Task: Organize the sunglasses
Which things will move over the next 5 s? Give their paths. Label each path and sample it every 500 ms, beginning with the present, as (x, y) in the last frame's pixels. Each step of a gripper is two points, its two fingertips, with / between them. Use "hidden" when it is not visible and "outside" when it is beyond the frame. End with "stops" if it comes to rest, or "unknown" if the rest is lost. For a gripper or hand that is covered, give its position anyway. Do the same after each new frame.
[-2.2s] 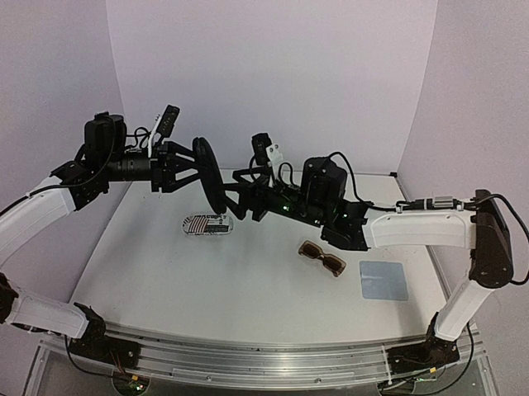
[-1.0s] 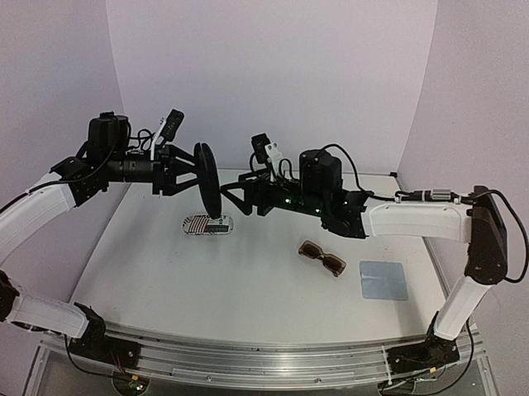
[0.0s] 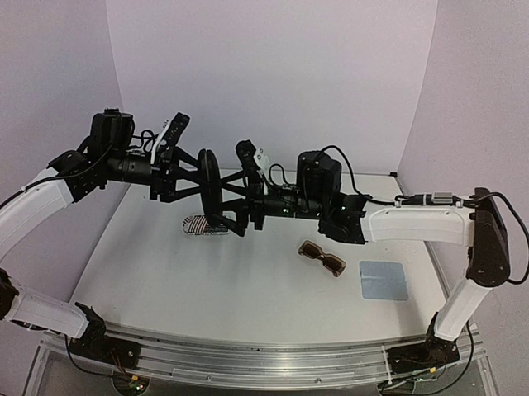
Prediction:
black glasses case with beige lining: (211, 188) (211, 187) (211, 185) (211, 181) (216, 182) (220, 187) (222, 192) (227, 202) (245, 231) (260, 248) (262, 253)
robot's left gripper: (208, 171)/(209, 185) (209, 170)/(209, 185) (209, 170)/(210, 186) (208, 166)/(210, 182) (208, 170)/(209, 185) (212, 178)/(210, 192) (211, 181)/(208, 195) (210, 180)/(207, 201) (192, 174)/(202, 198) (181, 175)/(199, 197) (181, 174)/(199, 197)
robot's right gripper: (207, 209)/(221, 183) (205, 198)/(224, 177) (213, 198)/(231, 178) (218, 192)/(237, 175) (233, 178)/(259, 169) (228, 189)/(240, 175) (230, 191)/(231, 187) (234, 196)/(235, 193) (257, 210)/(259, 208) (264, 239)/(264, 236) (261, 241)/(261, 236)

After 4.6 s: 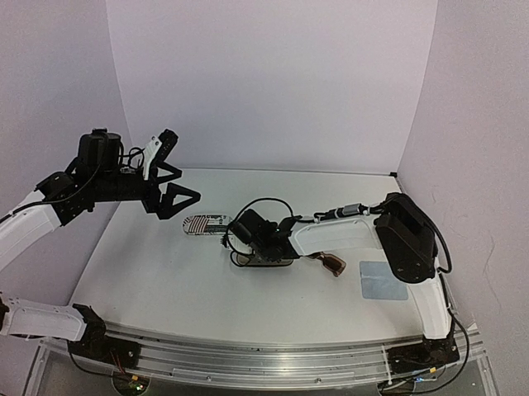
black glasses case with beige lining: (264, 252) (262, 253) (262, 249) (262, 243) (262, 243) (262, 243) (262, 243) (262, 243) hidden (260, 238) (260, 238)
light blue cleaning cloth: (384, 280) (384, 280) (384, 280) (384, 280) (384, 280) (380, 281) (372, 283) (312, 307) (263, 292) (257, 290) (257, 290)
robot's left gripper: (181, 175)/(198, 197) (181, 173)/(198, 197) (181, 174)/(199, 197) (182, 174)/(199, 197) (181, 179)/(197, 204) (183, 181)/(197, 206) (183, 183)/(197, 209) (183, 183)/(197, 210) (183, 183)/(196, 214) (213, 259)/(210, 284) (223, 286)/(216, 307)
robot's right gripper: (263, 239)/(263, 236) (260, 243)/(260, 236) (259, 245)/(260, 232) (251, 240)/(255, 223) (359, 213)/(361, 213) (373, 275)/(374, 275) (357, 282)/(357, 282) (295, 307)/(296, 307) (237, 286)/(241, 287) (251, 284)/(264, 273) (278, 319)/(275, 304)

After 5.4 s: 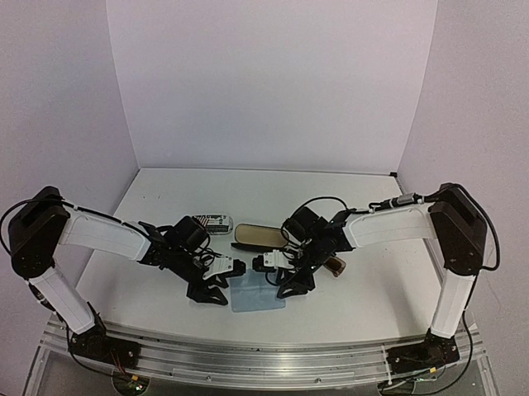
light blue cleaning cloth: (257, 290) (256, 290) (254, 290) (254, 292) (254, 295) (254, 299) (253, 303) stops
robot's left gripper: (226, 287)/(226, 302) (235, 294)/(231, 311) (232, 300)/(225, 315) (236, 301)/(230, 314) (236, 302)/(236, 303) (230, 311)/(230, 312) (226, 309)/(226, 309) (228, 300)/(228, 300) (229, 295)/(229, 296) (230, 295)/(230, 295) (229, 268)/(228, 280)
robot's right gripper: (279, 297)/(278, 283) (283, 309)/(280, 296) (278, 304)/(277, 302) (278, 307)/(278, 306) (279, 311)/(279, 311) (278, 312)/(278, 311) (277, 314)/(277, 314) (279, 306)/(279, 306) (278, 302)/(278, 302) (279, 303)/(281, 301) (283, 289)/(290, 282)

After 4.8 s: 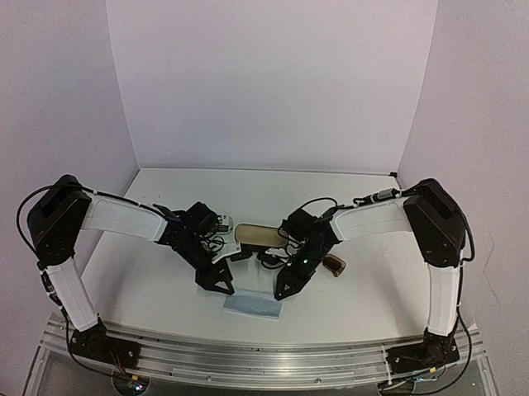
light blue cleaning cloth: (253, 304) (253, 304) (253, 304) (253, 304) (252, 301) (252, 292) (253, 272) (256, 237) (258, 236) stops
robot's left gripper: (231, 280)/(232, 292) (224, 298)/(217, 315) (229, 299)/(224, 312) (229, 304)/(226, 310) (230, 304)/(230, 305) (232, 294)/(232, 294) (230, 267)/(230, 267) (233, 230)/(233, 230) (236, 225)/(236, 226) (238, 231)/(238, 231) (238, 234)/(238, 234)
robot's right gripper: (278, 298)/(282, 293) (276, 317)/(279, 303) (274, 325)/(275, 312) (272, 317)/(273, 314) (273, 315)/(273, 315) (275, 297)/(275, 296) (277, 273)/(277, 273) (276, 230)/(276, 230) (277, 226)/(277, 226) (279, 233)/(279, 232) (281, 234)/(281, 234)

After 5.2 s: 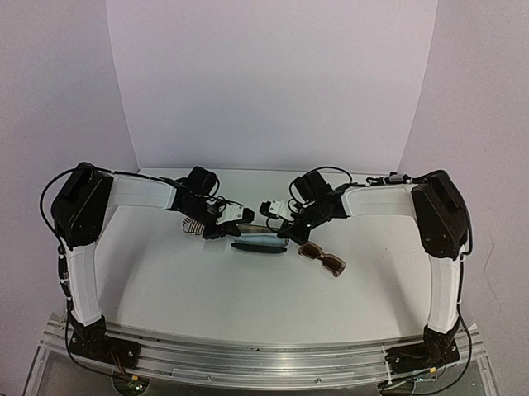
robot's left gripper: (238, 234)/(238, 234) (238, 238)/(238, 238) (237, 241)/(236, 244) (235, 242)/(233, 251) (236, 241)/(232, 253) (240, 218)/(238, 236) (227, 203)/(234, 217) (232, 211)/(239, 221) (236, 224)/(239, 232) (238, 227)/(240, 233) (240, 230)/(240, 232)
robot's right gripper: (280, 236)/(280, 236) (280, 244)/(280, 242) (281, 249)/(282, 243) (283, 250)/(285, 242) (280, 241)/(284, 232) (316, 257)/(334, 240) (331, 276)/(345, 260) (330, 273)/(337, 264) (327, 274)/(333, 264) (323, 275)/(332, 261) (320, 273)/(330, 256)

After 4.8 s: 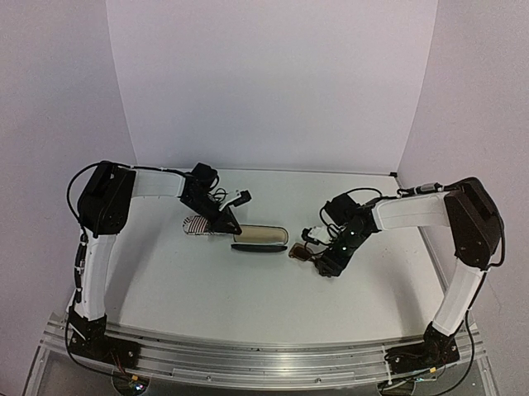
black glasses case with beige lining: (260, 238) (258, 243) (257, 255) (261, 251) (265, 251) (265, 253) (264, 255) stops
light blue cleaning cloth: (260, 244) (256, 250) (255, 262) (259, 258) (264, 258) (264, 260) (263, 261) stops
brown sunglasses: (312, 259) (312, 258) (312, 257) (313, 240) (282, 238) (263, 247) (258, 255) (258, 256) (260, 256) (260, 259) (260, 262)
robot's right gripper: (321, 274)/(331, 257) (321, 271)/(331, 256) (322, 270)/(329, 257) (323, 257)/(331, 245) (295, 245)/(301, 230) (283, 262)/(286, 247) (274, 271)/(277, 257) (276, 269)/(280, 255) (275, 271)/(280, 256) (273, 273)/(279, 252) (269, 272)/(279, 243)

